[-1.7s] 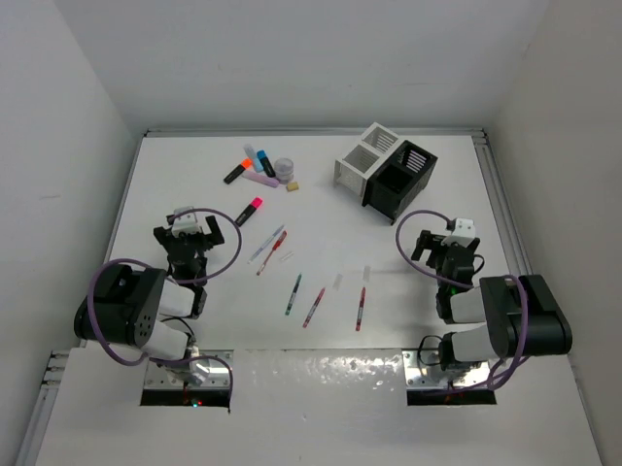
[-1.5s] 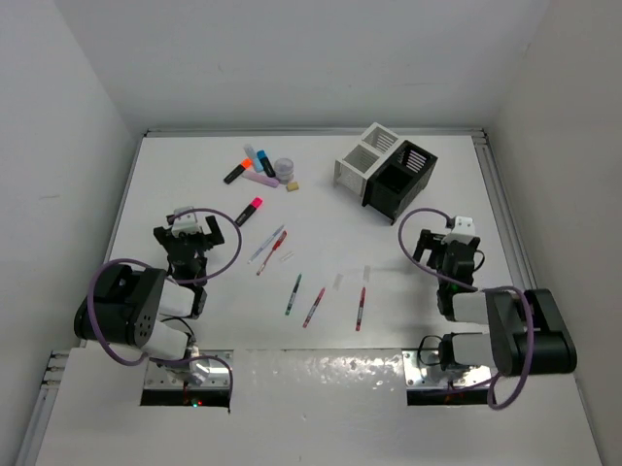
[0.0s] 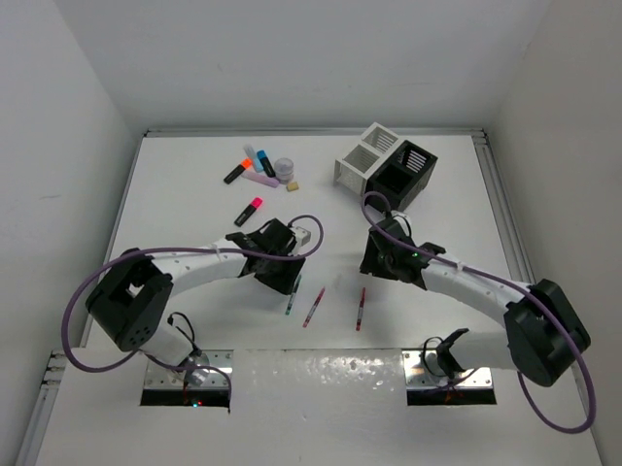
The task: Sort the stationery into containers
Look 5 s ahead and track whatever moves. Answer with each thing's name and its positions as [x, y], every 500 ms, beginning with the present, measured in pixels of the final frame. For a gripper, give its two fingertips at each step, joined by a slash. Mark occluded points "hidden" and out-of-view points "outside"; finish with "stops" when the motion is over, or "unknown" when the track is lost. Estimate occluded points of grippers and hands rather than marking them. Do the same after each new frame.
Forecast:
green pen: [294, 294] [288, 292] [283, 289] [279, 285] [273, 276] [266, 269] hidden [327, 227] stops
robot's left gripper: [277, 284]/[291, 292] [284, 286]/[299, 296] [291, 286]/[294, 288] [278, 275]/[281, 276] [273, 276]/[276, 277] [267, 260]/[270, 261] [312, 229]/[314, 232] [330, 224]/[331, 226] [328, 226]/[329, 228] stops
robot's right gripper: [361, 267]/[376, 270] [346, 267]/[358, 269] [342, 272]/[354, 275] [340, 277]/[350, 280] [335, 277]/[346, 279] [340, 276]/[342, 276] [339, 183]/[341, 183] [339, 164]/[340, 163] [330, 181]/[331, 180] stops

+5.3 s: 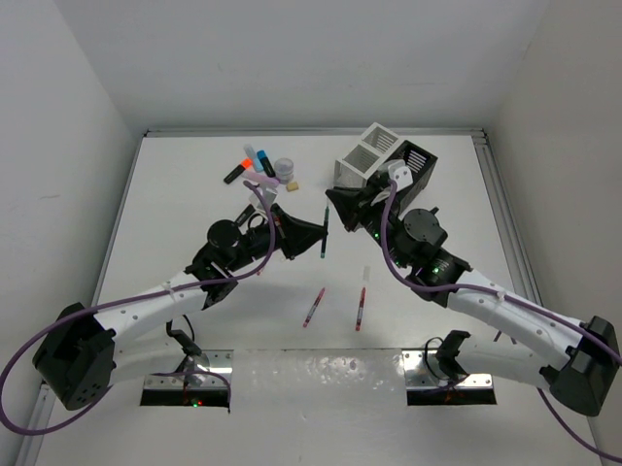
green pen: [325, 231] [324, 231] [322, 232] [319, 236] [317, 243] [313, 226] [310, 211] stops
clear pen cap: hidden [327, 195] [327, 199] [326, 208] [326, 218] [320, 200] [316, 184] [314, 185] stops
robot's left gripper: [325, 229]/[327, 230] [325, 228]/[326, 230] [321, 227]/[323, 229] [320, 233]/[321, 234] [317, 238]/[319, 240] [311, 213]/[313, 215] [309, 209]/[311, 211] [309, 213]/[311, 215] stops
robot's right gripper: [330, 188]/[331, 187] [327, 192]/[329, 191] [327, 198]/[329, 198] [327, 209]/[328, 209] [324, 218]/[325, 217] [317, 259]/[318, 259] [321, 243]/[324, 241] [328, 201]/[345, 191] [305, 197]/[325, 187] [300, 198]/[303, 196] [301, 199]/[303, 199]

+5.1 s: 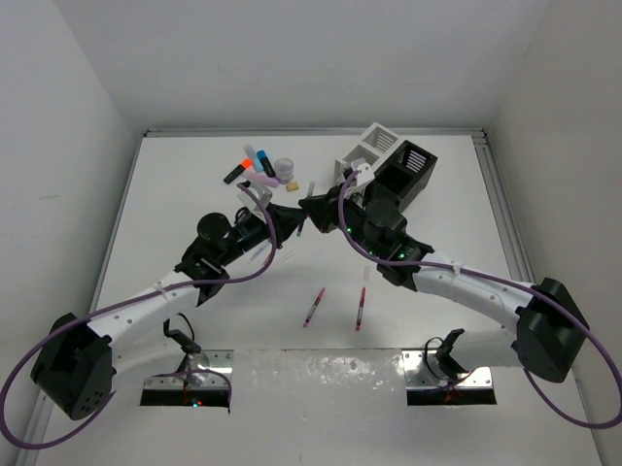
green pen: [305, 211] [314, 217] [331, 221] [338, 228] hidden hidden hidden hidden [406, 163] stops
clear pen cap: [311, 188] [318, 195] [337, 200] [343, 208] hidden hidden hidden hidden [409, 149] hidden [409, 149]
robot's left gripper: [304, 211]/[306, 213] [295, 205]/[312, 223] [289, 212]/[311, 235] [287, 213]/[312, 235] [274, 210]/[303, 228] [255, 207]/[286, 218] [252, 208]/[283, 217] [252, 206]/[282, 215] [253, 210]/[281, 219] [276, 245]/[292, 255] [305, 277]/[317, 296]
robot's right gripper: [301, 199]/[303, 199] [310, 205]/[312, 204] [328, 208]/[330, 207] [341, 210]/[343, 210] [374, 158]/[376, 158] [415, 118]/[417, 118] [412, 152]/[414, 152] [407, 153]/[417, 155] [403, 137]/[428, 140] [374, 216]/[389, 216] [365, 263]/[382, 264]

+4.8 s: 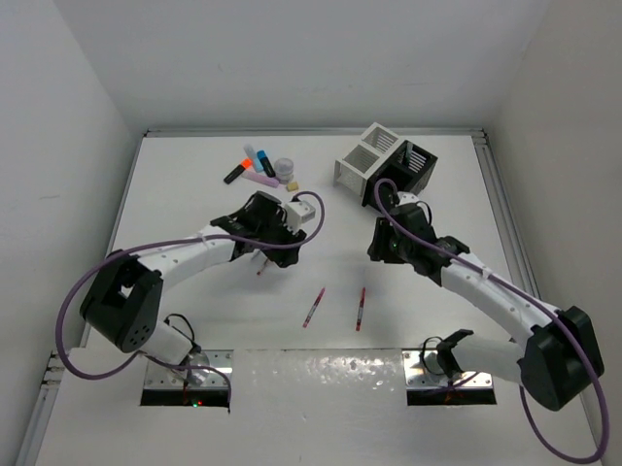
pink pen: [314, 307] [314, 307] [314, 307] [308, 306] [298, 306] [296, 297] [304, 266] [329, 241] [328, 235] [325, 233] [323, 231]
robot's left gripper: [288, 252]/[298, 262] [311, 296]/[326, 316] [311, 296]/[322, 306] [317, 298]/[319, 300] [303, 300]/[305, 302] [302, 291]/[304, 293] [309, 260]/[311, 262] [335, 229]/[337, 230] [330, 224]/[331, 226] [327, 224]/[328, 226] [325, 221]/[326, 223]
robot's right gripper: [369, 251]/[384, 251] [367, 265]/[380, 266] [365, 271]/[378, 273] [366, 273]/[376, 274] [364, 269]/[371, 270] [366, 265]/[367, 266] [349, 214]/[351, 214] [345, 172]/[347, 171] [337, 182]/[338, 181] [338, 181]/[339, 180] [334, 187]/[335, 187]

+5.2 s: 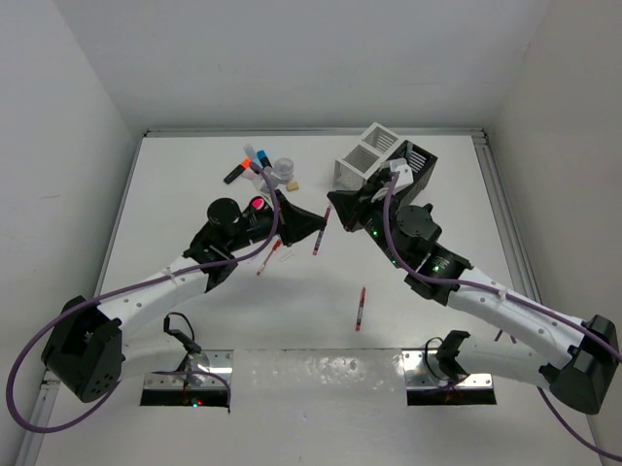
clear pen cap: hidden hidden [336, 180] [334, 179] [329, 180] [328, 181] [325, 187] [324, 201] [322, 208] [318, 206] [313, 195]
robot's right gripper: [332, 191]/[333, 191] [330, 192]/[332, 192] [338, 180]/[339, 179] [333, 177]/[334, 176] [330, 177]/[331, 177] [328, 179]/[330, 179] [323, 184]/[325, 183] [324, 202]/[325, 202] [321, 211]/[322, 211] [316, 205]/[317, 204] [311, 212]/[315, 209]

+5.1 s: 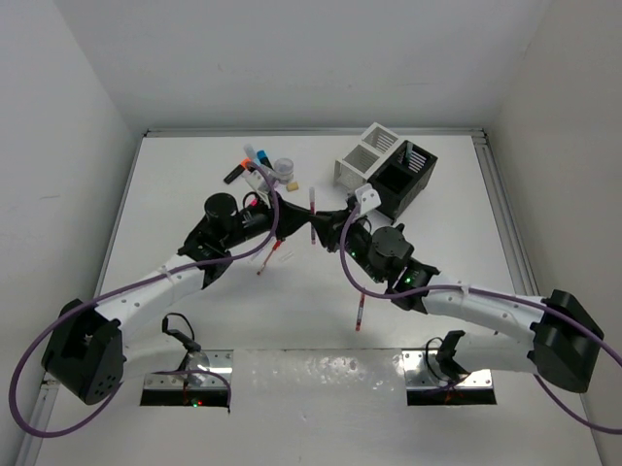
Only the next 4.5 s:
robot's left gripper: [312, 213]/[313, 215] [312, 206]/[314, 208] [314, 205]/[316, 207] [314, 205]/[315, 206] [316, 205]/[318, 209] [319, 202]/[322, 208] [322, 201]/[323, 204] [316, 205]/[318, 208] [317, 217]/[319, 220] [317, 219]/[319, 222]
robot's right gripper: [310, 214]/[315, 212] [313, 224]/[327, 215] [310, 228]/[325, 216] [310, 218]/[312, 216] [307, 215]/[310, 213] [304, 214]/[306, 211] [301, 216]/[304, 214] [315, 230]/[335, 212] [299, 200]/[324, 178] [306, 192]/[311, 188]

